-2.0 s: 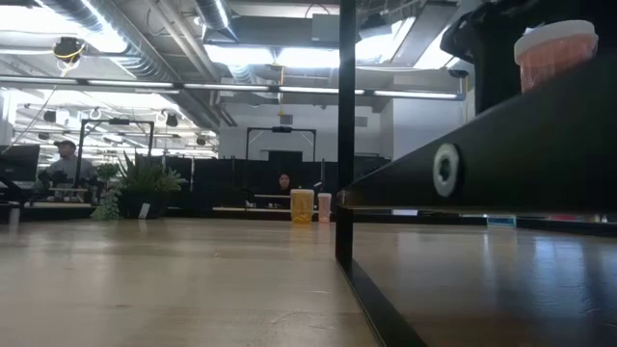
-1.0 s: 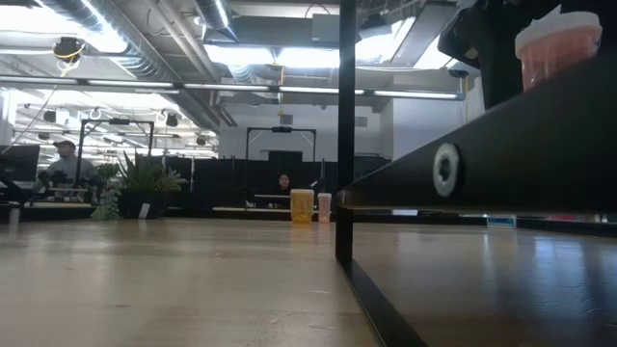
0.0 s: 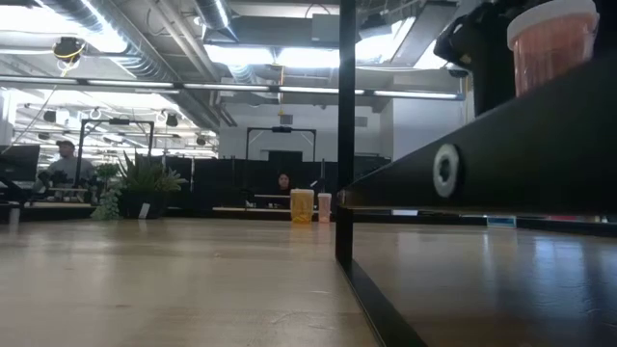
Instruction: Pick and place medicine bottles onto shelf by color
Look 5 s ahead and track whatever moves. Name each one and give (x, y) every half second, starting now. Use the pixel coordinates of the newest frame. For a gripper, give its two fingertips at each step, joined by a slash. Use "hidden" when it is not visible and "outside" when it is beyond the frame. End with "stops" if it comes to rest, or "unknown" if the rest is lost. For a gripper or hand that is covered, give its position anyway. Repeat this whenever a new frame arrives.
robot's right gripper: (552, 73)/(489, 104) (560, 53)/(521, 71) outside/(615, 114) outside outside outside outside outside outside outside outside

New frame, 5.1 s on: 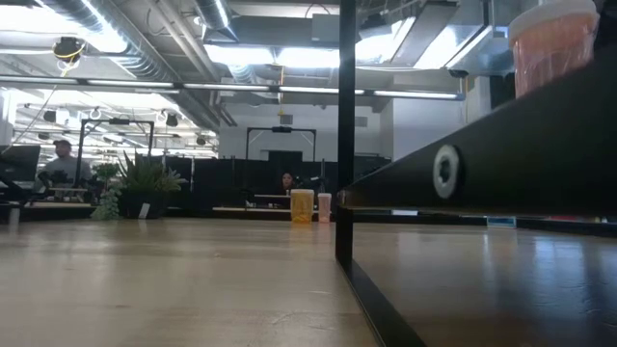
robot's left gripper: outside outside (171, 9)/outside (239, 66)/(230, 54) (266, 103)/(263, 94) (270, 110)/(265, 100) (272, 104)/(266, 93) (272, 106)/(263, 97) (284, 145)/(276, 138) (296, 147)/(289, 142) (293, 148)/(288, 144)
robot's right gripper: outside outside/(604, 37) (536, 37)/(520, 54) (502, 53)/(491, 63) (462, 84)/(457, 83) (448, 106)/(445, 104) (459, 106)/(467, 108) (459, 123)/(474, 122) (462, 139)/(478, 137) (468, 156)/(484, 152) (477, 165)/(495, 161)

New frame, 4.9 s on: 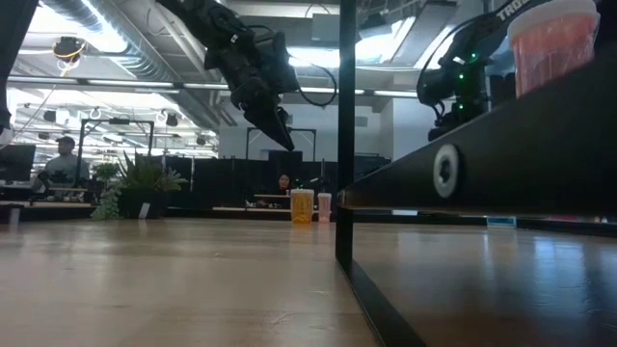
robot's left gripper: (293, 148)/(288, 144) (297, 146)/(291, 142) (299, 157)/(297, 154) (298, 157)/(296, 154) (305, 156)/(302, 154) (296, 160)/(296, 162) (301, 159)/(300, 161) (309, 157)/(307, 159) (318, 154)/(315, 156) (328, 150)/(323, 153) (336, 145)/(332, 147)
robot's right gripper: (476, 165)/(494, 160) (481, 165)/(498, 161) (480, 165)/(495, 161) (483, 168)/(501, 164) (484, 171)/(503, 166) (484, 171)/(502, 166) (479, 170)/(494, 164) (500, 164)/(517, 154) (493, 185)/(514, 174) (488, 182)/(511, 173) (482, 176)/(507, 171)

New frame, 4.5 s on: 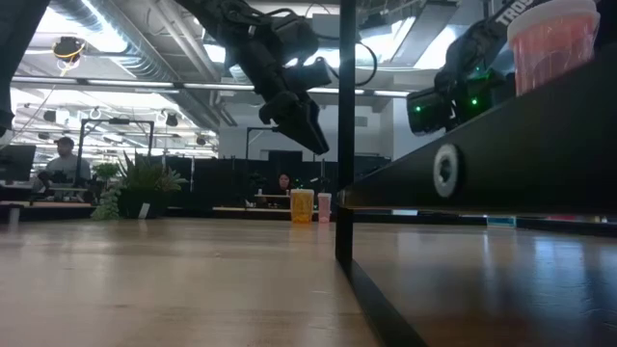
robot's left gripper: (328, 150)/(323, 153) (336, 145)/(332, 147) stops
robot's right gripper: (488, 182)/(511, 173) (482, 176)/(507, 171) (487, 180)/(514, 174) (495, 186)/(531, 180) (497, 181)/(533, 175) (491, 182)/(525, 178) (491, 186)/(525, 181) (494, 186)/(528, 181) (499, 185)/(522, 182) (502, 185)/(517, 183) (508, 186)/(511, 186)

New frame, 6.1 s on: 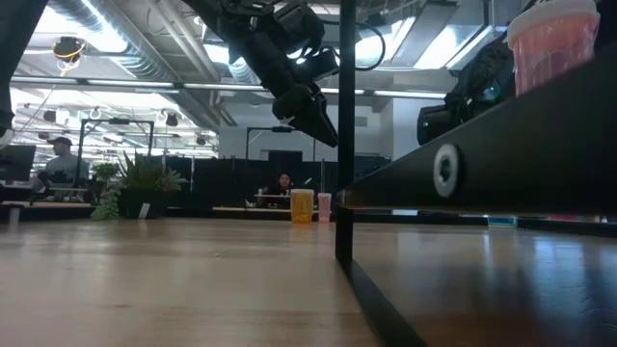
robot's right gripper: (491, 194)/(523, 189) (489, 185)/(525, 180) (494, 187)/(530, 182) (496, 186)/(530, 181) (503, 187)/(526, 183) (501, 189)/(527, 186) (501, 187)/(529, 182) (504, 191)/(527, 186) (504, 192)/(526, 187) (505, 191)/(526, 186) (508, 187)/(528, 184)

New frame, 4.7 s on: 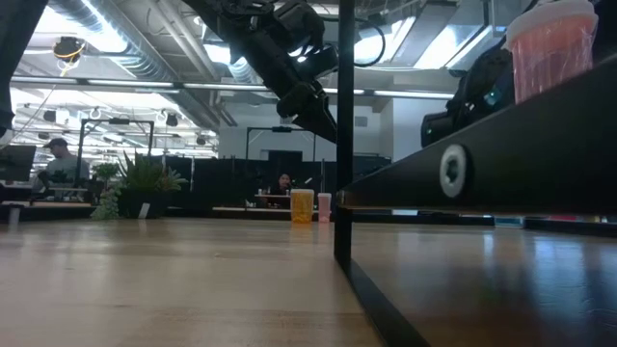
robot's left gripper: (343, 138)/(341, 141) (343, 138)/(341, 141) (343, 138)/(341, 141) (343, 138)/(341, 141) (343, 138)/(341, 141) (343, 138)/(341, 141) (343, 138)/(341, 141) (344, 137)/(342, 140) (352, 129)/(351, 131) (353, 123)/(352, 123) (353, 124)/(352, 124)
robot's right gripper: (507, 189)/(528, 185) (508, 188)/(527, 184) (499, 187)/(519, 183) (495, 189)/(515, 185) (509, 172)/(530, 166) (506, 172)/(524, 165) (495, 173)/(512, 167) (503, 175)/(517, 167) (503, 177)/(518, 170) stops

